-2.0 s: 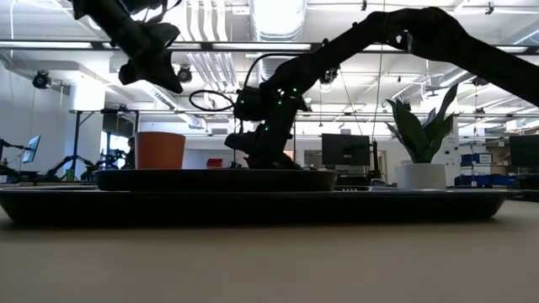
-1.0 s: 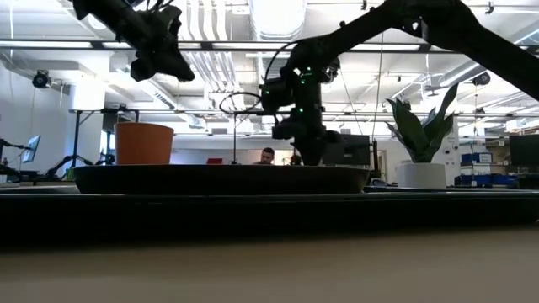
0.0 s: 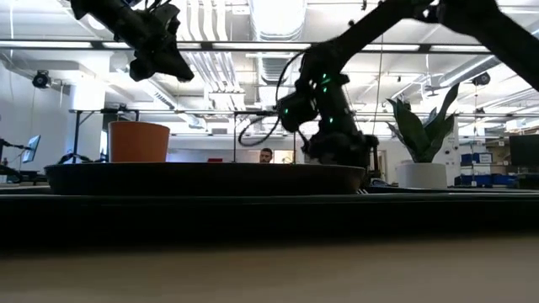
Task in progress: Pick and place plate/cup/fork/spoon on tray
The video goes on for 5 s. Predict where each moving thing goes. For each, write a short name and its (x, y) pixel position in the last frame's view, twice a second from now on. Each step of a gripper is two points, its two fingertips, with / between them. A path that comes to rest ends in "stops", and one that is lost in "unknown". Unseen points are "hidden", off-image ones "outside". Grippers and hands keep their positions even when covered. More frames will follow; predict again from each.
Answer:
dark tray: (240, 216) (240, 216) (240, 216) (245, 218) (256, 224) (261, 231) stops
black plate: (205, 182) (205, 182) (205, 182) (202, 182) (187, 181) (170, 179) stops
metal fork: (360, 194) (360, 194) (360, 194) (364, 195) (376, 196) (384, 198) stops
metal spoon: (376, 192) (376, 192) (376, 192) (377, 192) (383, 193) (389, 194) stops
robot's right gripper: (363, 188)/(363, 188) (333, 159)/(333, 159) (310, 170)/(310, 170) (316, 193)/(316, 193) (334, 196)/(334, 196) (333, 187)/(333, 187) (281, 151)/(281, 151) (276, 160)/(276, 160) (250, 181)/(250, 181) (245, 177)/(245, 177) (254, 184)/(254, 184)

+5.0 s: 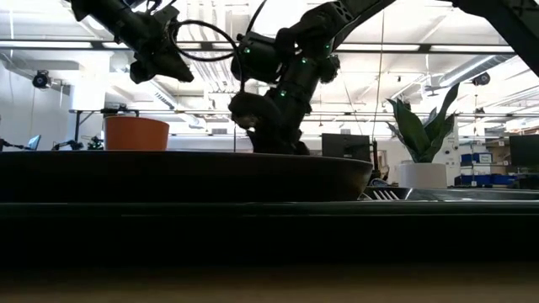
dark tray: (261, 231) (261, 228) (261, 213) (261, 209) (261, 209) (261, 209) (266, 207) stops
black plate: (170, 179) (175, 180) (197, 182) (207, 183) (207, 183) (207, 183) (215, 183) (220, 183) stops
orange cup: (136, 154) (141, 155) (164, 160) (174, 162) stops
metal fork: (384, 198) (382, 197) (373, 194) (371, 193) (371, 193) (371, 193) (369, 192) (365, 192) stops
metal spoon: (389, 194) (386, 194) (371, 191) (367, 190) stops
robot's left gripper: (191, 77)/(191, 77) (191, 77)/(191, 77) (191, 77)/(191, 77) (191, 77)/(191, 77) (191, 77)/(191, 77) (191, 77)/(191, 77) (191, 78)/(191, 78) (191, 77)/(191, 77) (191, 77)/(191, 77) (189, 83)/(189, 83) (133, 146)/(133, 146)
robot's right gripper: (254, 184)/(254, 184) (276, 199)/(276, 199) (282, 197)/(282, 197) (285, 196)/(285, 196) (289, 185)/(289, 185) (337, 188)/(337, 188) (352, 199)/(352, 199) (341, 196)/(341, 196) (316, 160)/(316, 160) (307, 123)/(307, 123) (307, 123)/(307, 123)

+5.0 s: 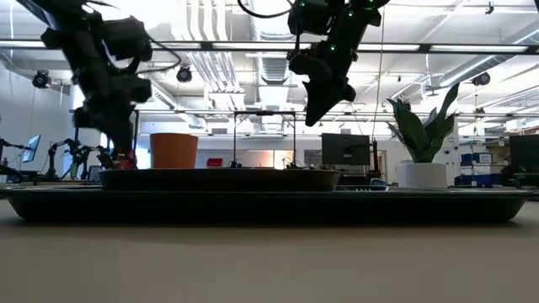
dark tray: (265, 205) (265, 205) (267, 205) (269, 205) (273, 205) (281, 205) stops
black plate: (220, 183) (220, 183) (221, 183) (222, 183) (225, 183) (232, 183) stops
orange cup: (174, 163) (174, 163) (175, 163) (176, 163) (180, 163) (186, 163) stops
metal fork: (363, 192) (363, 192) (364, 192) (366, 192) (369, 192) (374, 192) stops
metal spoon: (364, 189) (364, 189) (365, 189) (366, 189) (368, 189) (373, 189) stops
robot's left gripper: (133, 146)/(133, 146) (99, 172)/(99, 172) (93, 191)/(93, 191) (120, 189)/(120, 189) (121, 188)/(121, 188) (134, 180)/(134, 180) (122, 189)/(122, 189) (127, 181)/(127, 181) (138, 119)/(138, 119) (141, 26)/(141, 26) (126, 6)/(126, 6)
robot's right gripper: (307, 123)/(307, 123) (310, 124)/(310, 124) (312, 126)/(312, 126) (312, 126)/(312, 126) (313, 126)/(313, 126) (315, 114)/(315, 114) (346, 119)/(346, 119) (382, 132)/(382, 132) (346, 96)/(346, 96) (339, 31)/(339, 31) (342, 13)/(342, 13)

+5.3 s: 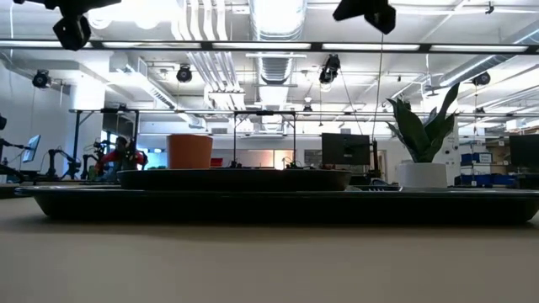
robot's left gripper: (127, 5)/(127, 5) (140, 2)/(140, 2) (146, 9)/(146, 9) stops
robot's right gripper: (333, 15)/(333, 15) (366, 82)/(366, 82) (389, 106)/(389, 106) (441, 70)/(441, 70) (480, 133)/(480, 133) (466, 158)/(466, 158) (473, 168)/(473, 168) (456, 172)/(456, 172) (460, 181)/(460, 181) (456, 218)/(456, 218) (452, 214)/(452, 214)

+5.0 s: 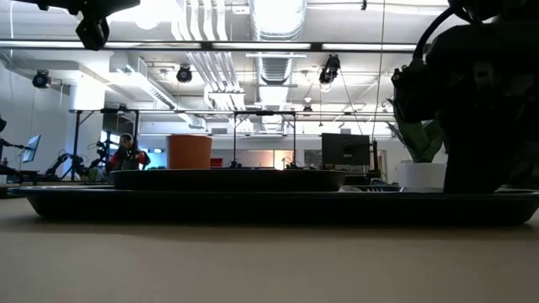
dark tray: (280, 206) (280, 206) (280, 206) (280, 206) (280, 206) (280, 206) (280, 206) (280, 206) (281, 206) (294, 207) (299, 207)
black plate: (228, 183) (228, 183) (228, 183) (228, 183) (228, 183) (228, 183) (228, 183) (228, 183) (229, 183) (238, 183) (244, 183)
metal spoon: (375, 189) (375, 189) (375, 189) (375, 189) (375, 189) (375, 189) (375, 189) (375, 189) (375, 189) (384, 189) (387, 189)
robot's left gripper: (146, 9)/(146, 9) (146, 9)/(146, 9) (146, 9)/(146, 9) (146, 9)/(146, 9) (110, 85)/(110, 85) (72, 143)/(72, 143) (89, 155)/(89, 155) (105, 172)/(105, 172) (109, 190)/(109, 190) (127, 189)/(127, 189) (121, 196)/(121, 196)
robot's right gripper: (452, 214)/(452, 214) (450, 218)/(450, 218) (447, 220)/(447, 220) (446, 203)/(446, 203) (389, 43)/(389, 43) (393, 40)/(393, 40) (392, 38)/(392, 38) (391, 38)/(391, 39) (390, 38)/(390, 38) (390, 38)/(390, 38) (465, 111)/(465, 111)

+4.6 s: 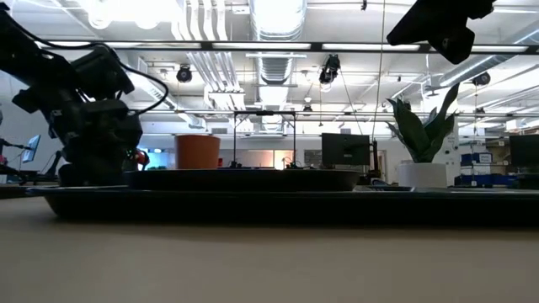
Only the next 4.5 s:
dark tray: (299, 207) (299, 207) (299, 207) (299, 207) (299, 207) (301, 207) (302, 207) (308, 207) (315, 207) (318, 207)
black plate: (242, 183) (244, 183) (244, 183) (244, 183) (245, 183) (246, 183) (247, 183) (253, 183) (260, 183) (264, 183)
robot's left gripper: (126, 191)/(126, 191) (122, 194)/(122, 194) (122, 194)/(122, 194) (122, 193)/(122, 193) (119, 192)/(119, 192) (119, 192)/(119, 191) (118, 192)/(118, 192) (111, 192)/(111, 192) (119, 178)/(119, 178) (143, 60)/(143, 60)
robot's right gripper: (390, 38)/(390, 38) (483, 118)/(483, 118) (497, 176)/(497, 176) (503, 189)/(503, 189) (471, 178)/(471, 178) (498, 193)/(498, 193) (472, 184)/(472, 184) (451, 185)/(451, 185) (445, 159)/(445, 159) (392, 70)/(392, 70)

